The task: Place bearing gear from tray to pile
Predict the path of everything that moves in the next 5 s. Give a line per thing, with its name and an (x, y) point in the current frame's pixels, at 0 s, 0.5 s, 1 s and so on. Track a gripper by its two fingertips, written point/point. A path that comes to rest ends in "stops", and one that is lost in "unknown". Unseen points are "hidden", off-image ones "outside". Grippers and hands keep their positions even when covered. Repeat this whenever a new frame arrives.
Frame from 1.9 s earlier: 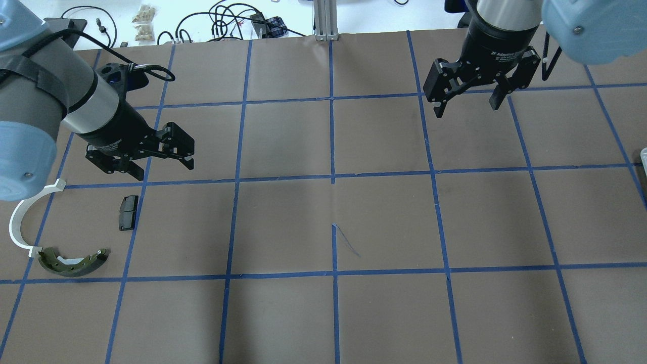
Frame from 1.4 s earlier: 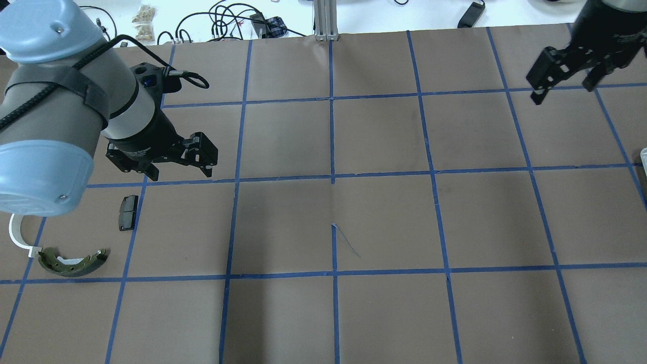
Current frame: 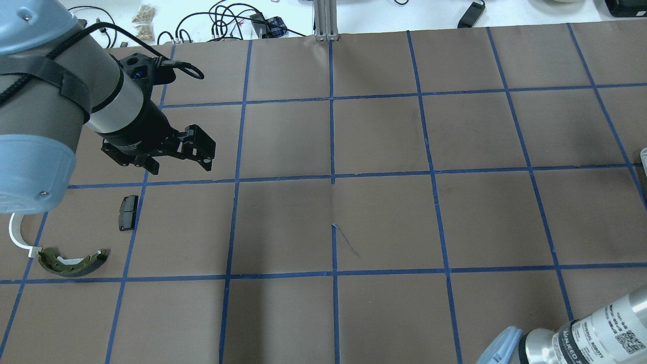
robot's left gripper: (160, 170)/(208, 166) (162, 168)/(210, 166) (162, 168)/(210, 166) (161, 170)/(208, 168) (162, 173)/(209, 171) (161, 172)/(208, 169) (164, 173)/(210, 170) (162, 174)/(209, 171) (163, 178)/(210, 175) (160, 179)/(206, 176) (145, 184)/(190, 177)

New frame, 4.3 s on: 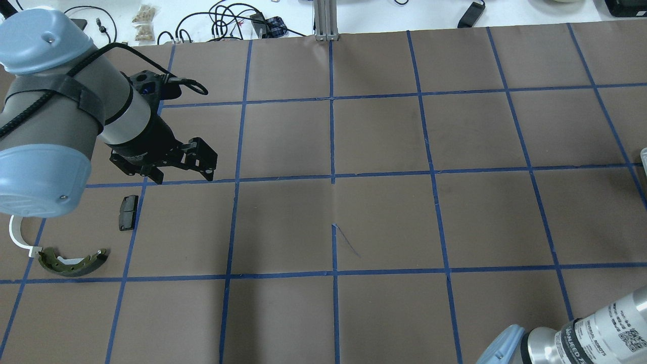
small black bearing gear: hidden hidden hidden hidden hidden hidden hidden hidden (388, 179) (370, 187) (339, 202)
robot's left gripper: (164, 180)/(210, 177) (147, 182)/(192, 176) (140, 183)/(186, 176) (127, 170)/(177, 165) (135, 165)/(187, 163) (130, 165)/(183, 164) (131, 167)/(183, 166) (136, 172)/(186, 171) (138, 173)/(188, 173) (137, 172)/(186, 174) (139, 166)/(187, 168)
robot's right gripper: outside outside outside outside outside outside outside (563, 138)/(575, 136) (437, 159)/(448, 159) (346, 201)/(357, 202) (318, 214)/(328, 216)

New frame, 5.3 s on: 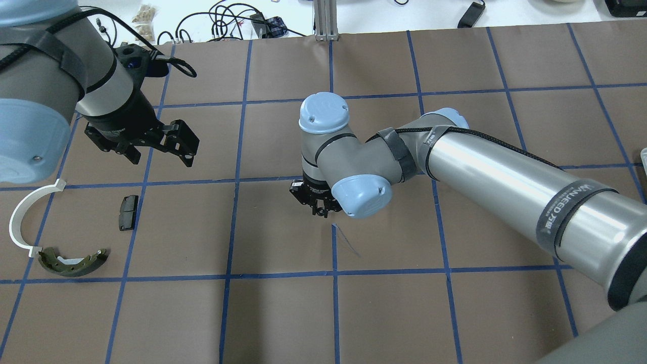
small black bearing gear: (320, 211) (314, 213) (309, 214) (307, 216) (307, 216) (307, 216) (307, 216) (307, 216) (306, 214) (271, 185) (180, 164)
robot's left gripper: (141, 160)/(189, 163) (143, 160)/(191, 162) (156, 162)/(203, 162) (209, 172)/(253, 172) (255, 181)/(295, 184) (283, 194)/(318, 200) (288, 206)/(319, 213) (295, 210)/(320, 217) (305, 218)/(310, 219) (276, 187)/(281, 188) (180, 158)/(186, 159)
robot's right gripper: (318, 212)/(327, 214) (367, 168)/(398, 174) (501, 141)/(543, 138) (641, 158)/outside outside outside outside outside outside outside (620, 130)/(631, 128)

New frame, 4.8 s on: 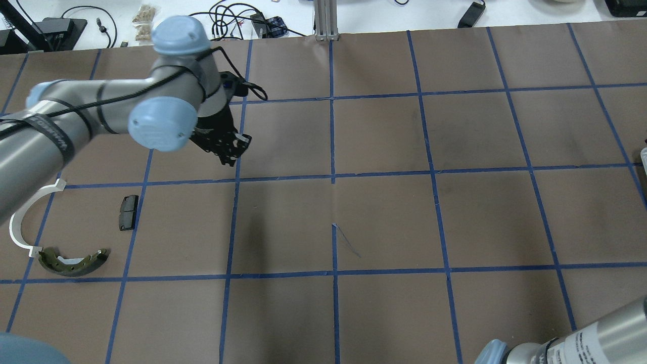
small black bearing gear: (227, 160) (129, 168) (97, 193) (85, 209) (87, 219) (86, 229) (84, 234) (84, 234) (84, 234) (84, 234) hidden
small black bearing gear: hidden (570, 116) (481, 128) (386, 159) (325, 191) (313, 205) (311, 210) stops
robot's left gripper: (230, 164)/(236, 165) (129, 167)/(135, 168) (89, 198)/(94, 199) (84, 208)/(89, 209) (79, 217)/(95, 220) (67, 202)/(99, 208) (82, 173)/(115, 180) (157, 156)/(192, 158) (239, 160)/(276, 160) (285, 182)/(321, 185) (289, 202)/(323, 204)
robot's right gripper: outside (579, 119)/(589, 117) (483, 123)/(493, 122) (375, 160)/(386, 160) (315, 196)/(324, 197) (308, 206)/(318, 208) (315, 187)/(347, 190) (378, 146)/(418, 144) (414, 105)/(457, 101) (423, 96)/(469, 92) (423, 100)/(471, 97)

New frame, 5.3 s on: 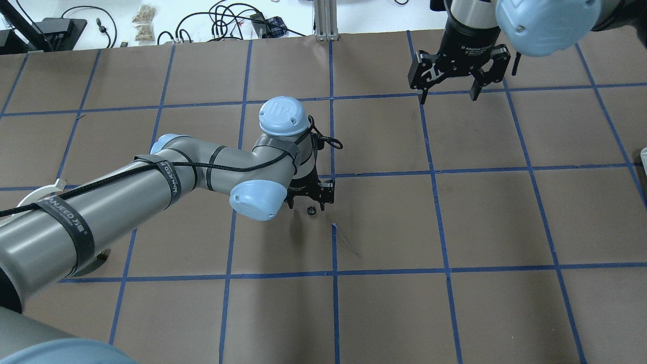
small black bearing gear: (311, 210) (309, 205) (306, 200) (260, 192) (177, 183) (101, 178) (78, 209) (73, 218) (74, 221) (75, 224) (78, 229)
robot's left gripper: (292, 206)/(322, 207) (296, 210)/(321, 211) (303, 203)/(312, 204) (267, 173)/(276, 173) (160, 157)/(169, 158) (89, 188)/(97, 189) (70, 215)/(77, 216) (66, 219)/(73, 220) (70, 223)/(77, 224) (63, 221)/(82, 223) (50, 195)/(79, 200)

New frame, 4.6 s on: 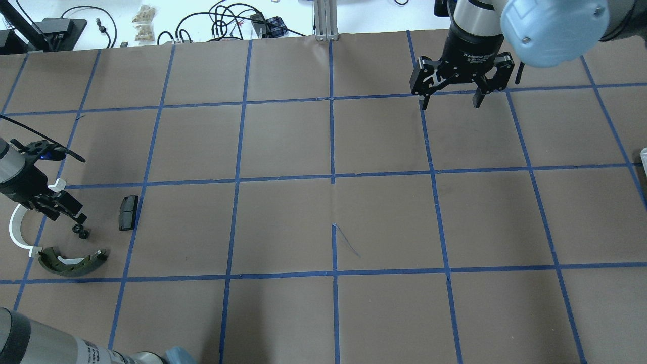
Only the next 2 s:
robot's left gripper: (59, 218)/(82, 221) (53, 184)/(83, 190) (80, 154)/(116, 163) (116, 149)/(161, 157) (144, 165)/(192, 174)

